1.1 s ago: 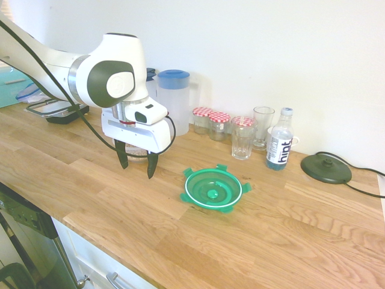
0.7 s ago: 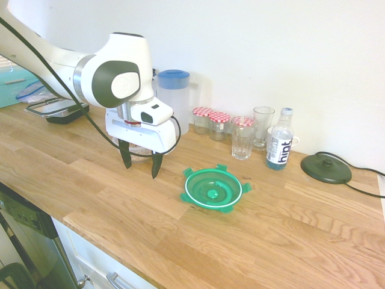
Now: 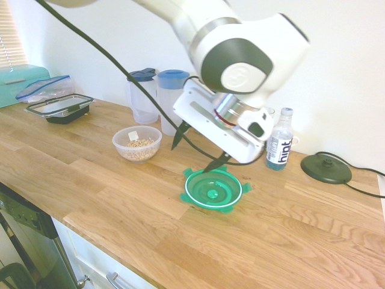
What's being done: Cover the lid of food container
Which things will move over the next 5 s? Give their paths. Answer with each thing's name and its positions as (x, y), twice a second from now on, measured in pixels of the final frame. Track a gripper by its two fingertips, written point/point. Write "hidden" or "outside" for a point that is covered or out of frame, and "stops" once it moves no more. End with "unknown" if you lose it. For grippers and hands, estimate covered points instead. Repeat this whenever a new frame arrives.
green plastic lid: (214, 189) (214, 189) (214, 189) (213, 188) (210, 187) (207, 187) (204, 185) (207, 176) (211, 158) (214, 134) (212, 113)
gripper: (206, 172)/(180, 151) (238, 196)/(215, 173) (243, 205)/(223, 182) (229, 202)/(211, 178) (226, 202)/(212, 182) (221, 202)/(212, 190) (214, 201)/(213, 200) (216, 196)/(216, 196) (237, 155)/(237, 155) (240, 120)/(240, 120) (221, 96)/(221, 96)

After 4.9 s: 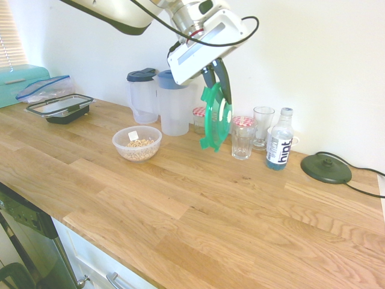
green plastic lid: (217, 117) (198, 103) (164, 101) (149, 111) (140, 118) (140, 121) (139, 124) (137, 125) (134, 131) (135, 132) (136, 134)
gripper: (229, 101)/(229, 101) (196, 76)/(196, 76) (159, 82)/(159, 82) (145, 92)/(145, 92) (133, 100)/(133, 100) (133, 105)/(133, 105) (133, 109)/(133, 109) (130, 111)/(130, 111) (127, 117)/(127, 125) (125, 116)/(122, 131) (120, 109)/(113, 129)

